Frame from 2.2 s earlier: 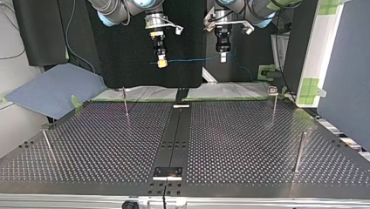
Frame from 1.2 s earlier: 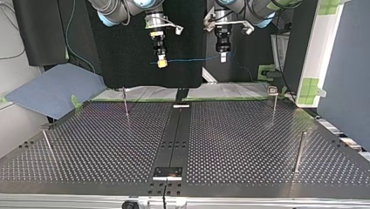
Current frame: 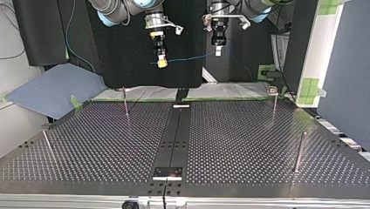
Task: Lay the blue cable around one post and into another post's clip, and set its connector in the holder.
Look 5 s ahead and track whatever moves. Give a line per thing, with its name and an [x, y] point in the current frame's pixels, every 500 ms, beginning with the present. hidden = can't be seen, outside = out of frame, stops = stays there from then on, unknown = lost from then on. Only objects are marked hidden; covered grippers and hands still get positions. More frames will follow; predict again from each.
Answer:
blue cable: [210, 54] [212, 53] [212, 53] [212, 55] [212, 62] [212, 75] [217, 81] [236, 86] [251, 92] [261, 107] [275, 124]
robot's left gripper: [218, 55] [218, 55] [218, 55] [213, 57] [225, 64] [235, 79] [257, 90] [283, 97] [306, 101] [312, 117] [332, 135]
robot's right gripper: [163, 63] [167, 63] [169, 62] [171, 64] [169, 75] [165, 85] [157, 83] [159, 82] [164, 91] [176, 105] [191, 117]

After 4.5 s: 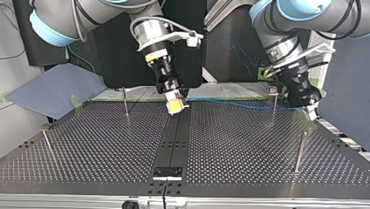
blue cable: [261, 107] [275, 124] [290, 137] [292, 141] [290, 143] [283, 143] [273, 142] [265, 144] [256, 147] [248, 148] [240, 147]
robot's left gripper: [312, 117] [332, 135] [358, 158] [354, 160] [357, 162] [342, 158] [327, 153] [313, 150] [307, 148] [301, 146] [303, 147]
robot's right gripper: [176, 105] [191, 117] [205, 126] [209, 131] [211, 130] [201, 133] [190, 134] [179, 133] [166, 133] [155, 127] [145, 122]

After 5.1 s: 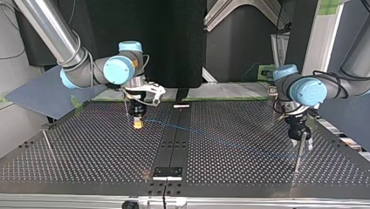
blue cable: [238, 146] [221, 141] [208, 135] [200, 130] [202, 117] [202, 119] [201, 119] [205, 114] [203, 117] [205, 114] [209, 111]
robot's left gripper: [303, 146] [295, 144] [293, 143] stops
robot's right gripper: [141, 121] [112, 121] [93, 111] [78, 92] [80, 70] [81, 69] [75, 75] [81, 70] [93, 61] [108, 57] [110, 68]

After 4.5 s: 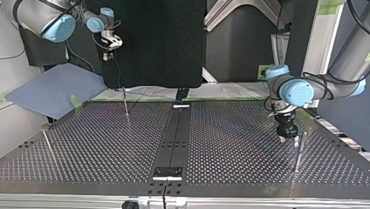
blue cable: [205, 114] [209, 111] [213, 107] [215, 104] [213, 98] [213, 98] [220, 95] [221, 95] [221, 96] [223, 101] [224, 103]
robot's left gripper: [290, 143] [290, 143] [290, 143] [289, 143] [288, 143] [286, 142] [285, 142] [284, 142] [287, 142] [288, 135] [282, 131]
robot's right gripper: [108, 57] [110, 68] [98, 72] [86, 72] [83, 78] [80, 82] [93, 79] [95, 73] [98, 68] stops

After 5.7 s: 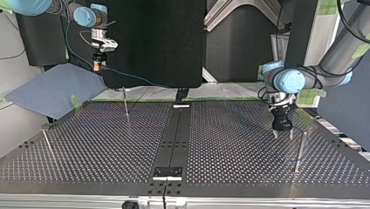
blue cable: [226, 104] [228, 106] [230, 108] [233, 109] [235, 108] [236, 107] [238, 107] stops
robot's left gripper: [284, 138] [287, 136] [285, 127] [280, 119] [279, 117] [269, 113] [274, 107] [277, 104] [280, 111] [275, 108] [270, 106]

